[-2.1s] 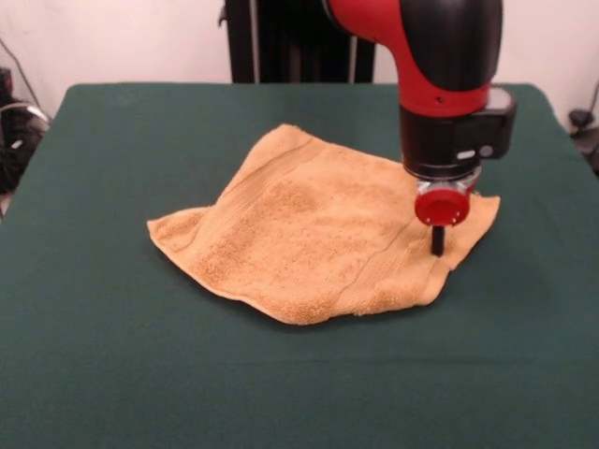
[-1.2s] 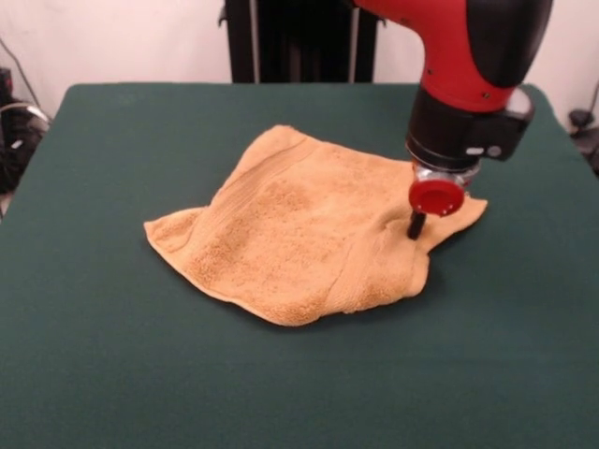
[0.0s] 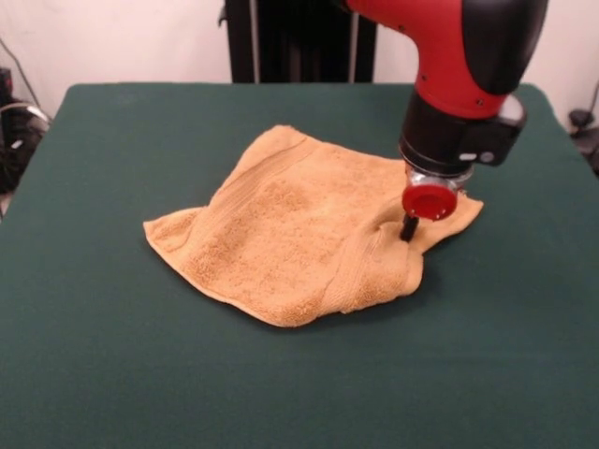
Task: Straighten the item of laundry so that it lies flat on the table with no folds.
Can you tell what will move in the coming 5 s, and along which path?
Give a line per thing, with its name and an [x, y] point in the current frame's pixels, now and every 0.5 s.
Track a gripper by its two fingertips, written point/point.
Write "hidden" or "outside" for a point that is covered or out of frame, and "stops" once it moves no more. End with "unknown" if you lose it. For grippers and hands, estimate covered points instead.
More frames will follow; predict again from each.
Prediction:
orange towel: [311, 230] [326, 239] [349, 251] [362, 257] stops
gripper: [398, 236]/[398, 236] [439, 245]/[439, 245] [473, 256]/[473, 256] [492, 267]/[492, 267] [491, 277]/[491, 277] [487, 283]/[488, 276] [484, 291]/[489, 268] [489, 286]/[492, 263] [475, 271]/[476, 247] [461, 267]/[463, 243] [433, 265]/[438, 242]

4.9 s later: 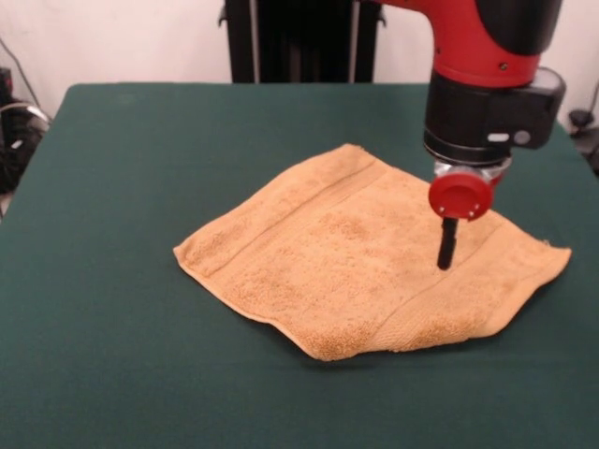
gripper: [446, 266]/[450, 242] [429, 264]/[434, 241] [428, 264]/[433, 240] [417, 252]/[420, 229] [404, 233]/[409, 210] [366, 227]/[373, 206] [343, 238]/[349, 217] [346, 240]/[351, 220] stops

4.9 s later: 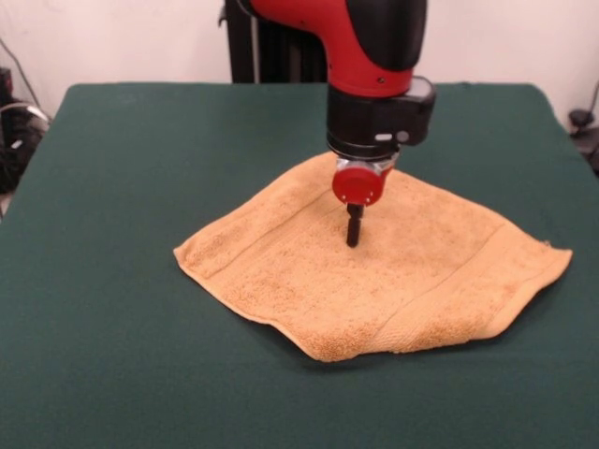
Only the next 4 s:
orange towel: [365, 261] [365, 261] [365, 261] [365, 261] [366, 261] [368, 259] [373, 256] [395, 240] [419, 222]
gripper: [347, 242]/[352, 221] [346, 243]/[351, 222] [345, 243]/[351, 222] [345, 243]/[351, 222] [343, 241]/[352, 221] [344, 242]/[356, 219] [349, 239]/[360, 211] [369, 220]/[378, 190] [416, 172]/[421, 141]

